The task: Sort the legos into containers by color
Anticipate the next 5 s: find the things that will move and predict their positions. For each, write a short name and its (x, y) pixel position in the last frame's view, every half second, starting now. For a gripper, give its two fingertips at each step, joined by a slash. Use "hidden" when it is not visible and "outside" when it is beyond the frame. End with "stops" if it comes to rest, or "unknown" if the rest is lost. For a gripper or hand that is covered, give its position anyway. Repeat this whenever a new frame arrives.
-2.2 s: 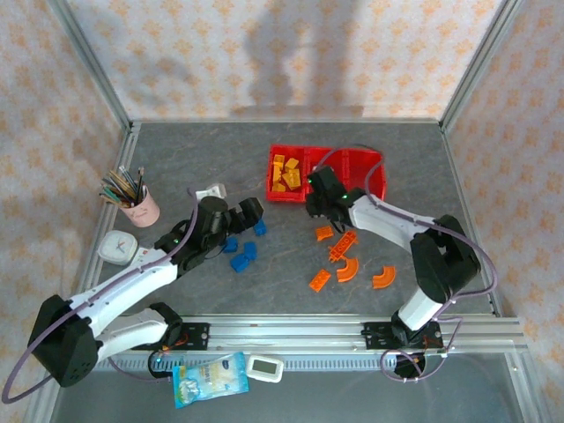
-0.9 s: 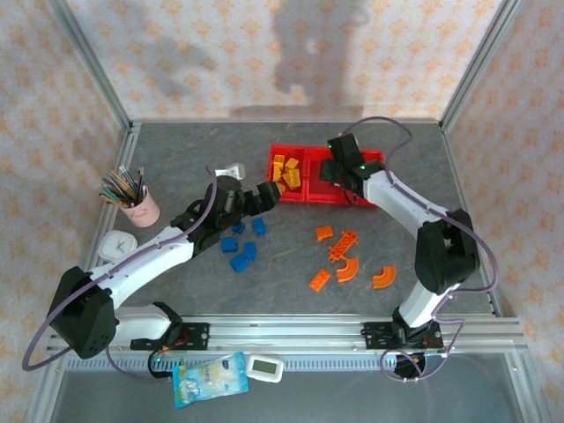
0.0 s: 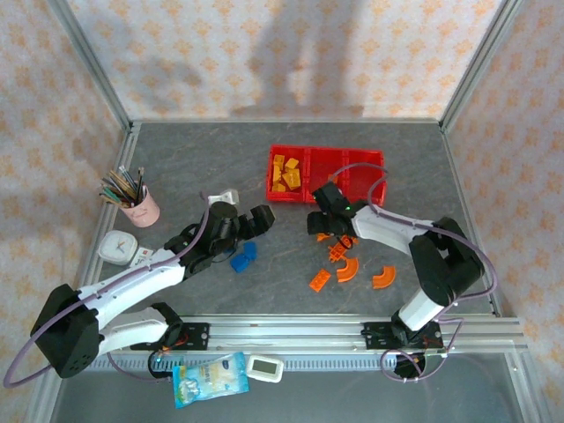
short orange brick: (323, 234) hidden hidden hidden hidden hidden (319, 180) stops
robot's left gripper: (245, 222)/(270, 212) (244, 222)/(268, 211) (243, 221)/(267, 211) (250, 206)/(276, 198) (254, 201)/(281, 193) (251, 199)/(278, 191) (251, 199)/(277, 191) (252, 205)/(278, 198) (266, 222)/(292, 217) (271, 229)/(298, 226) (271, 229)/(299, 226)
robot's right gripper: (315, 225)/(336, 224) (314, 233)/(330, 231) (312, 222)/(324, 220) (321, 174)/(334, 175) (315, 167)/(328, 168) (317, 167)/(332, 168) (317, 161)/(334, 162) (334, 185)/(356, 189) (336, 227)/(359, 234) (335, 241)/(355, 250) (335, 245)/(349, 251)

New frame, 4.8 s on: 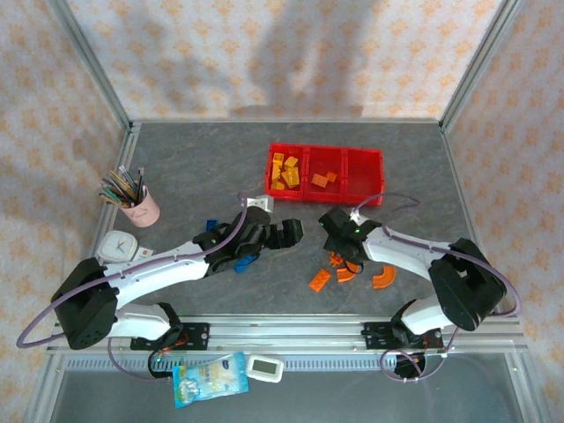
long orange lattice piece: (344, 249) (344, 251) (336, 220) (327, 186) (323, 174) (326, 172) (330, 175) stops
robot's left gripper: (271, 229)/(299, 226) (271, 228)/(298, 225) (270, 226)/(298, 222) (252, 205)/(279, 198) (248, 201)/(275, 193) (248, 198)/(275, 190) (251, 200)/(277, 193) (264, 218)/(291, 214) (268, 225)/(296, 221) stops
robot's right gripper: (334, 244)/(351, 251) (337, 247)/(346, 251) (330, 229)/(338, 232) (322, 177)/(330, 179) (318, 161)/(326, 163) (317, 158)/(331, 160) (327, 173)/(344, 177) (334, 219)/(356, 225) (338, 252)/(362, 261) (343, 260)/(363, 268) (345, 263)/(359, 268)

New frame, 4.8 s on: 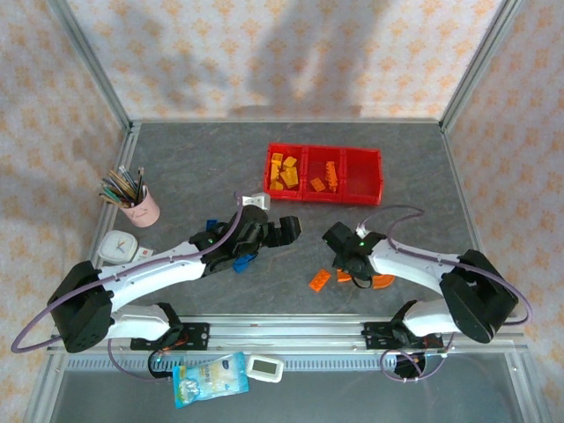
curved orange brick: (349, 271) (348, 270) (333, 230) (323, 182) (319, 174) stops
curved orange brick: (385, 278) (385, 278) (385, 278) (385, 278) (385, 278) (385, 278) (385, 278) (385, 278) (380, 276) (370, 271) (373, 274)
robot's left gripper: (269, 227)/(296, 223) (269, 227)/(296, 223) (262, 220)/(290, 215) (243, 206)/(270, 199) (241, 205)/(268, 196) (244, 206)/(270, 198) (264, 220)/(291, 216) (273, 222)/(300, 220) (269, 227)/(296, 225) stops
robot's right gripper: (344, 262)/(359, 268) (347, 263)/(357, 267) (331, 227)/(341, 229) (324, 170)/(334, 172) (317, 161)/(331, 163) (334, 164)/(353, 169) (363, 217)/(387, 229) (374, 252)/(399, 270) (372, 266)/(394, 286) (364, 258)/(379, 272) (368, 265)/(380, 274)

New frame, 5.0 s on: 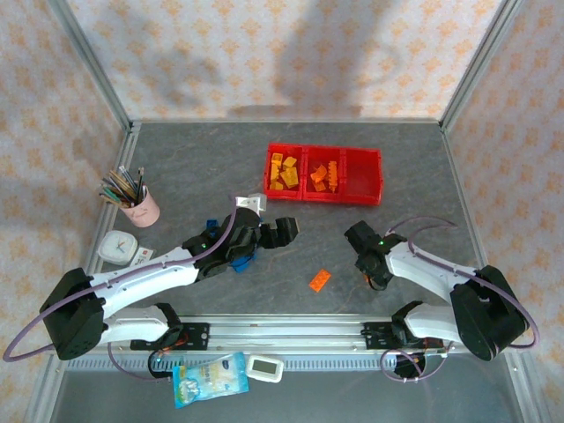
curved orange brick: (373, 274) (369, 268) (347, 217) (326, 179) hidden hidden (317, 166) (317, 166) hidden hidden hidden
robot's left gripper: (267, 225)/(294, 222) (267, 225)/(294, 222) (250, 213)/(276, 206) (242, 207)/(268, 199) (242, 205)/(269, 198) (250, 215)/(276, 210) (251, 231)/(278, 226) (248, 231)/(275, 226) (246, 232)/(273, 227) (239, 224)/(266, 218) (233, 209)/(260, 201)
robot's right gripper: (368, 265)/(380, 274) (366, 263)/(376, 269) (341, 204)/(351, 209) (321, 165)/(332, 167) (319, 169)/(336, 171) (318, 222)/(340, 225) (312, 269)/(337, 274) (314, 277)/(332, 281) (318, 277)/(327, 279) (313, 236)/(322, 238) (316, 172)/(325, 173)

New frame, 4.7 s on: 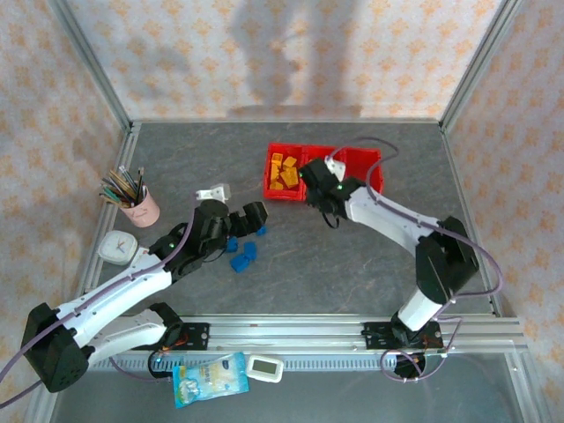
blue brick: (259, 227) (259, 227) (259, 227) (259, 227) (259, 227) (259, 227) (265, 222) (321, 192) (352, 183) (356, 179) (356, 177)
robot's left gripper: (234, 215)/(261, 207) (232, 208)/(259, 199) (230, 206)/(257, 198) (212, 217)/(239, 207) (203, 226)/(230, 213) (203, 227)/(229, 214) (204, 227)/(230, 214) (227, 218)/(253, 208) (254, 202)/(280, 195) (259, 197)/(285, 191) (250, 197)/(276, 191)
robot's right gripper: (316, 194)/(325, 197) (314, 161)/(323, 163) (311, 161)/(327, 163) (268, 206)/(290, 202) (248, 225)/(269, 218) (250, 223)/(263, 218) (258, 219)/(266, 216) (316, 180)/(325, 181) (357, 174)/(366, 176) (354, 170)/(367, 173) (340, 162)/(356, 165)

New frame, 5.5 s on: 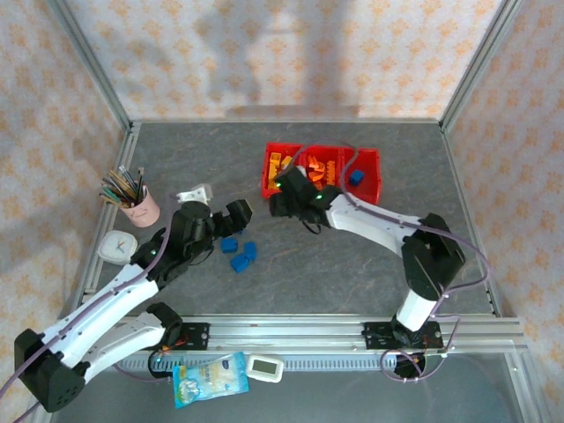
small blue brick: (239, 227) hidden hidden hidden hidden hidden hidden hidden hidden (366, 189) (366, 189)
robot's left gripper: (219, 215)/(246, 205) (194, 225)/(219, 210) (186, 228)/(211, 212) (185, 229)/(211, 212) (186, 229)/(211, 212) (186, 229)/(211, 212) (191, 228)/(217, 212) (230, 222)/(257, 213) (263, 212)/(290, 207) (263, 209)/(290, 204) (237, 206)/(264, 198)
robot's right gripper: (277, 203)/(297, 201) (234, 220)/(257, 216) (232, 222)/(254, 219) (241, 225)/(256, 223) (243, 231)/(261, 229) (250, 233)/(260, 231) (259, 217)/(268, 216) (332, 179)/(341, 181) (359, 176)/(368, 179) (353, 165)/(367, 170) (310, 178)/(329, 180)

